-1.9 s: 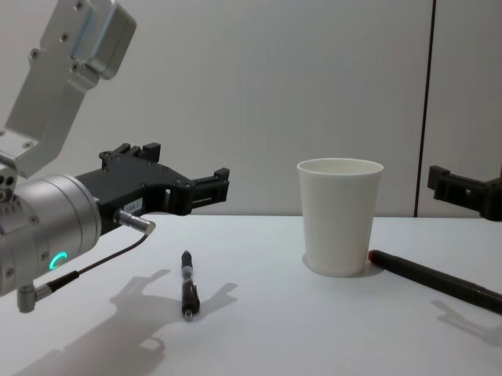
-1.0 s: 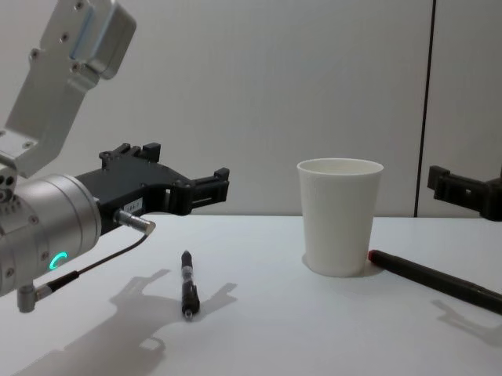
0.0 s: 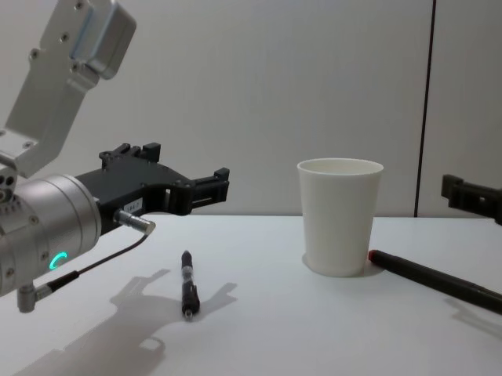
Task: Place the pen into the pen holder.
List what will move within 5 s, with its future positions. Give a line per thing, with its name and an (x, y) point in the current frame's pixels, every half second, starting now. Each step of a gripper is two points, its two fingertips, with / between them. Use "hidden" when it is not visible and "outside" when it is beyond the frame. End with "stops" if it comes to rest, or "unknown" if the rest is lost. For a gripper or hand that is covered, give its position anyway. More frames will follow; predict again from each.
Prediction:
right gripper: (446, 186)/(500, 183) (455, 209)/(500, 202) (448, 228)/(496, 219) (432, 245)/(485, 233) (418, 259)/(471, 245) (414, 264)/(465, 248) (413, 272)/(461, 256) (414, 282)/(457, 267) (421, 286)/(450, 276) (430, 284)/(443, 278) (431, 284)/(442, 279)

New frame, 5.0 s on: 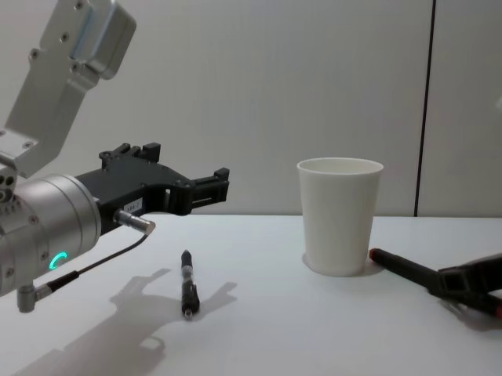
black marker with red ends: (439, 282) (439, 239) (453, 168) (465, 74) (437, 44) (396, 52) (369, 73) (351, 92) (340, 105) (332, 116) (325, 131)
right gripper: (431, 284)/(442, 279) (431, 239)/(441, 234) (445, 164)/(455, 160) (457, 70)/(467, 67) (426, 41)/(437, 38) (387, 52)/(397, 49) (360, 76)/(370, 72) (342, 96)/(353, 92) (330, 111)/(341, 107) (323, 121)/(334, 117) (316, 123)/(333, 120)

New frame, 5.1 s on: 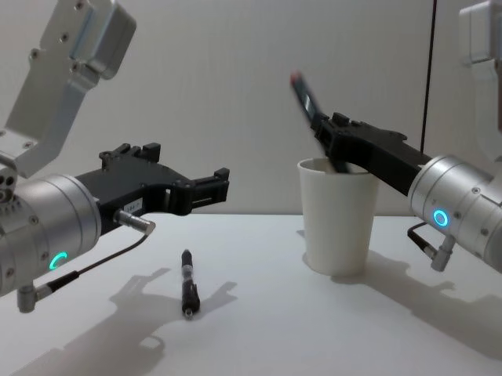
black marker with red ends: (324, 135) (333, 192) (339, 192) stops
left gripper: (155, 151)/(224, 176) (155, 151)/(224, 176) (155, 151)/(224, 176) (155, 151)/(224, 176) (155, 151)/(224, 176) (155, 151)/(224, 176) (155, 151)/(224, 176) (155, 151)/(224, 176) (158, 153)/(227, 178) (159, 175)/(229, 197) (159, 204)/(228, 223)
right gripper: (315, 123)/(333, 120) (301, 120)/(344, 122) (298, 115)/(355, 119) (323, 94)/(381, 103) (359, 82)/(419, 95) (386, 102)/(449, 112) (417, 157)/(487, 154) (433, 177)/(500, 175) stops

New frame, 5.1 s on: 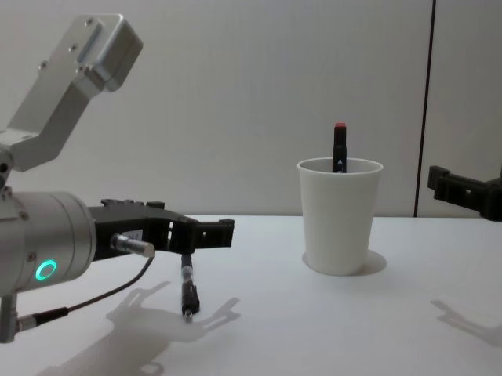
black ballpoint pen: (188, 285) (188, 285) (188, 285) (188, 285) (188, 285) (187, 285) (185, 285) (182, 279) (179, 246) (179, 191) (200, 134)
left gripper: (159, 211)/(228, 229) (156, 235)/(225, 253) (153, 258)/(223, 277) (153, 266)/(220, 283) (155, 269)/(217, 285) (160, 273)/(211, 285) (173, 277)/(201, 283) (182, 274)/(191, 276) (177, 243)/(186, 245) (174, 190)/(184, 192) (192, 131)/(203, 133)

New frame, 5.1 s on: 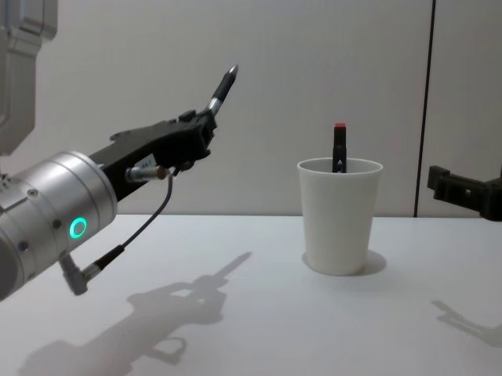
black ballpoint pen: (206, 122) (251, 90) (310, 92) (336, 100) (354, 109) (360, 112) stops
left gripper: (196, 119)/(208, 121) (242, 88)/(253, 90) (299, 91)/(310, 93) (324, 99)/(336, 102) (340, 108)/(352, 111) (346, 110)/(357, 113) stops
right gripper: (433, 177)/(500, 175) (433, 177)/(500, 175) (433, 177)/(500, 175) (432, 174)/(500, 170) (430, 171)/(500, 164) (438, 139)/(500, 142) (451, 103)/(496, 131) (443, 76)/(474, 125) (417, 61)/(444, 121) (380, 61)/(413, 122) (361, 60)/(395, 121)

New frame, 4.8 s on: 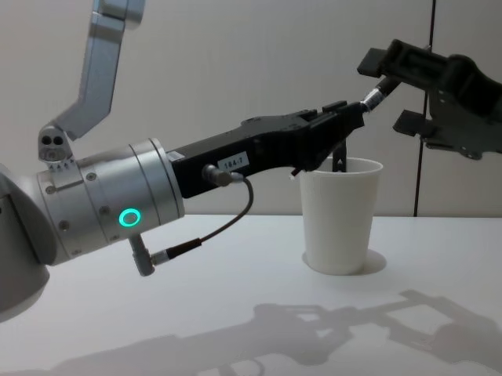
black ballpoint pen: (361, 113) (361, 113) (361, 113) (361, 113) (361, 113) (361, 112) (367, 117) (369, 116) (373, 111) (395, 87) (398, 64)
left gripper: (347, 111)/(358, 114) (347, 111)/(358, 114) (347, 111)/(358, 114) (347, 111)/(358, 114) (347, 111)/(358, 114) (347, 111)/(358, 114) (344, 111)/(364, 114) (336, 110)/(376, 114) (326, 110)/(385, 116) stops
right gripper: (364, 62)/(398, 122) (356, 57)/(390, 120) (354, 53)/(386, 116) (359, 48)/(389, 110) (366, 54)/(386, 99) (377, 68)/(384, 85) (379, 70)/(385, 86) (381, 69)/(386, 85) (384, 65)/(389, 81) (408, 41)/(414, 56) (408, 20)/(415, 33)

